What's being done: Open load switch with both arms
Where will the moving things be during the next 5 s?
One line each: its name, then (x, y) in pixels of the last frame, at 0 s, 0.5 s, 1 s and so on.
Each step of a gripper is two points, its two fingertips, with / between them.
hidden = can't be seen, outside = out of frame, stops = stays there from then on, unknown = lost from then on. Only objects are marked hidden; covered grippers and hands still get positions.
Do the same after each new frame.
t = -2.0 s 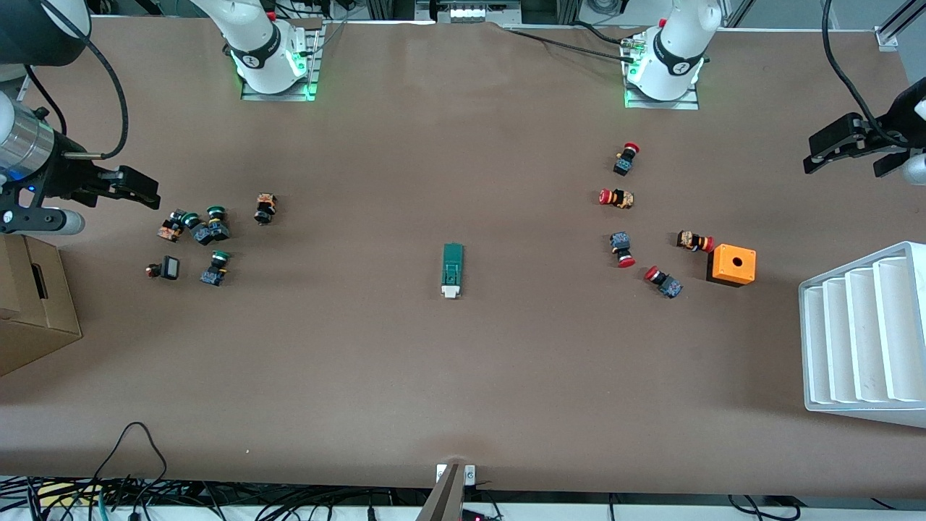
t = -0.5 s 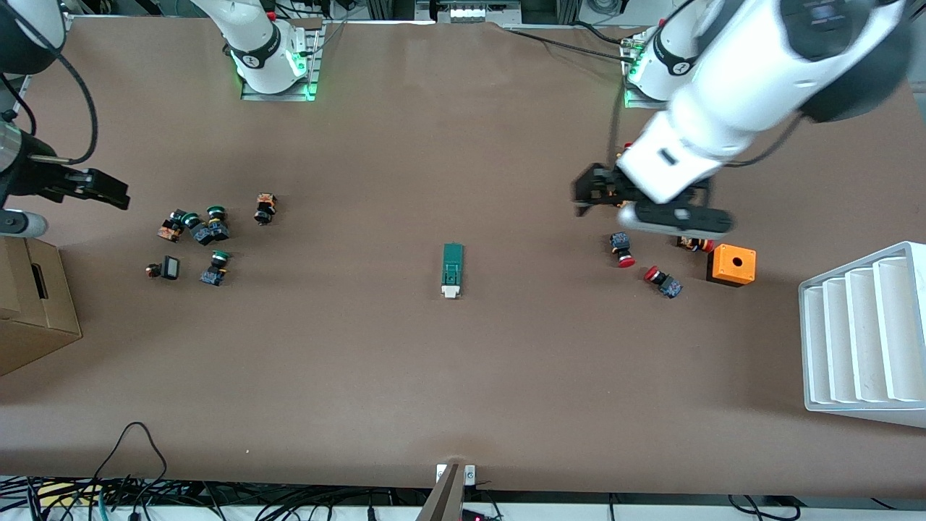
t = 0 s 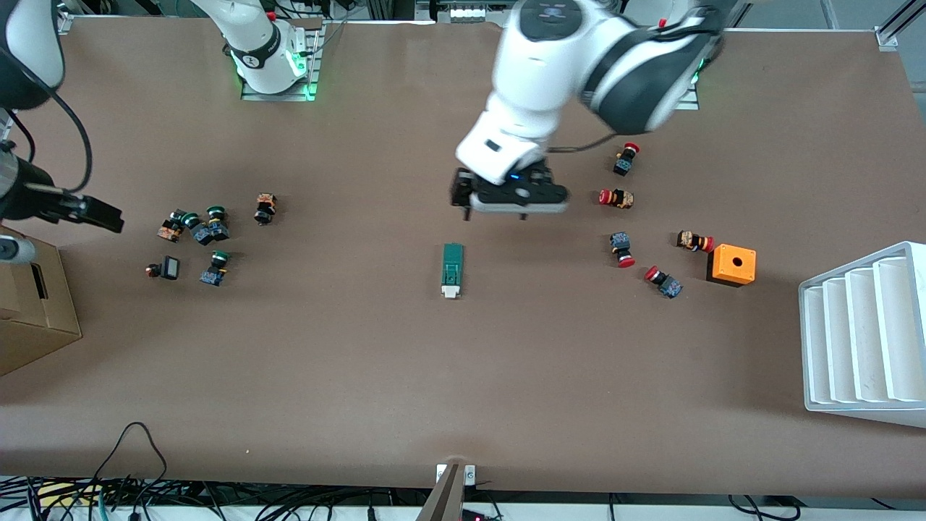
robot's left gripper: (466, 216)/(518, 216) (426, 214)/(470, 210) (419, 224)/(458, 223) (429, 242)/(466, 244) (431, 249)/(468, 251) (434, 253)/(470, 255) stops
robot's right gripper: (62, 219)/(119, 227) (117, 269)/(161, 283) (187, 303)/(219, 328) (243, 315)/(267, 346) (324, 295)/(341, 332) (365, 288)/(375, 326) (402, 288)/(407, 326) (433, 290)/(435, 323) (448, 284)/(449, 312) (450, 282)/(451, 307) (450, 281)/(451, 304)

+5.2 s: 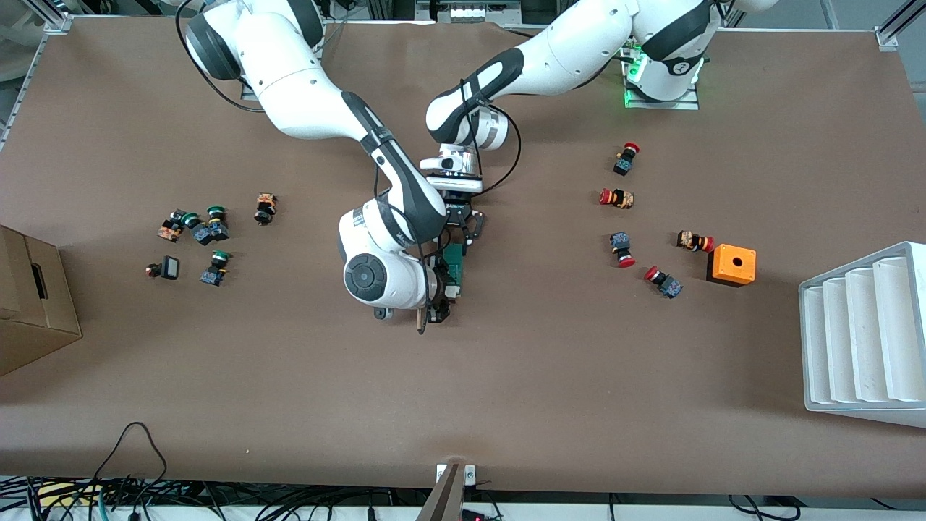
robot's right gripper: (451, 282)/(451, 302) (451, 282)/(451, 301) (453, 284)/(452, 299) (453, 285)/(453, 298) (453, 283)/(453, 296) (455, 281)/(455, 291) (459, 278)/(459, 287) (457, 275)/(458, 285) (454, 271)/(455, 281) (453, 265)/(454, 274) (453, 258)/(454, 268)

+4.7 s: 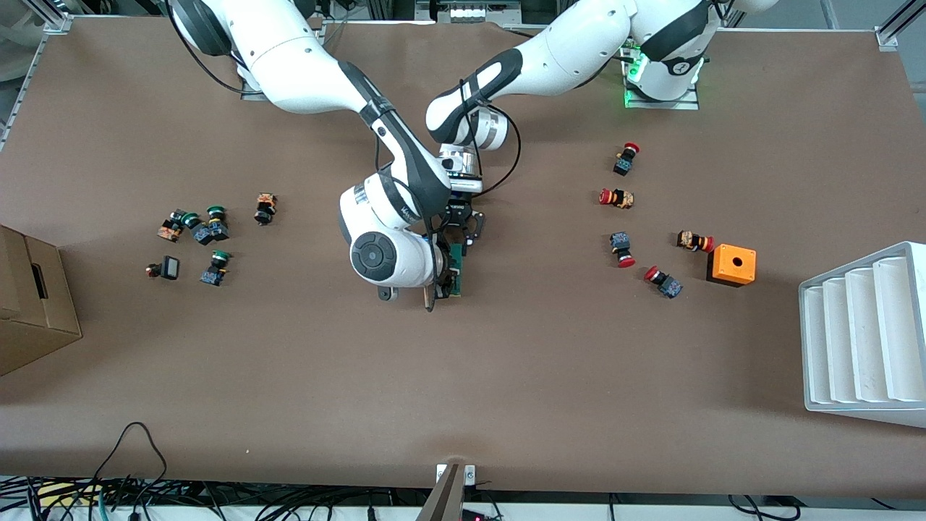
robot's left gripper: (440, 256)/(463, 258) (440, 256)/(463, 258) (440, 256)/(463, 258) (440, 256)/(463, 258) (440, 256)/(463, 258) (440, 256)/(463, 258) (440, 256)/(463, 258) (440, 256)/(463, 258) (440, 257)/(464, 259) (435, 260)/(471, 262) (421, 247)/(459, 247)
robot's right gripper: (452, 263)/(453, 273) (454, 255)/(455, 265) (452, 253)/(454, 263) (451, 252)/(452, 261) (452, 248)/(454, 257) (454, 246)/(455, 255) (453, 245)/(455, 254) (453, 245)/(455, 255) (407, 248)/(416, 286) (371, 254)/(386, 296) (305, 249)/(329, 286)

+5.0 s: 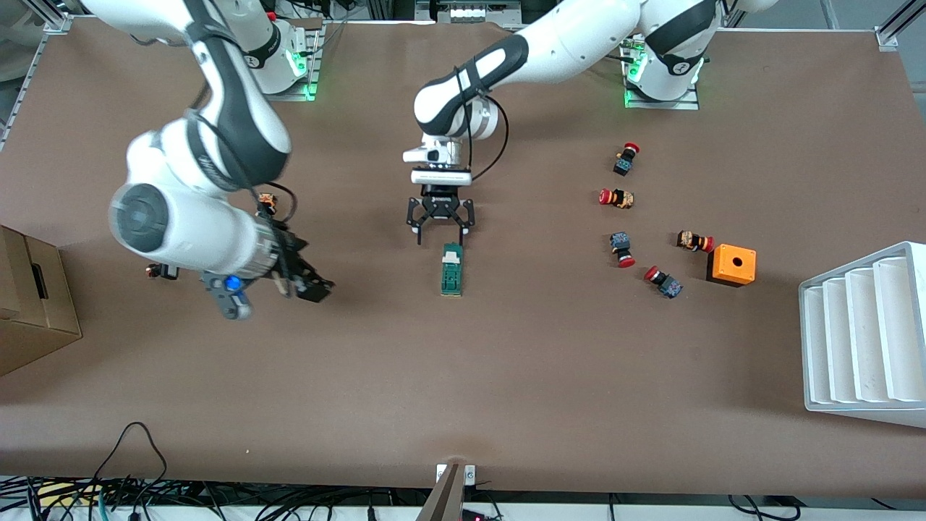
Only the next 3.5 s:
robot's left gripper: (420, 246)/(458, 247) (427, 246)/(468, 247) (441, 236)/(487, 236) (447, 228)/(497, 228) (534, 245)/(587, 256) (679, 251)/(738, 275) (767, 227)/(826, 243) (818, 211)/(879, 214)
robot's right gripper: (302, 248)/(327, 286) (212, 227)/(247, 254) (146, 193)/(195, 205) (97, 191)/(150, 193) (97, 193)/(151, 195) (86, 196)/(142, 198) (97, 200)/(153, 200) (78, 195)/(136, 196)

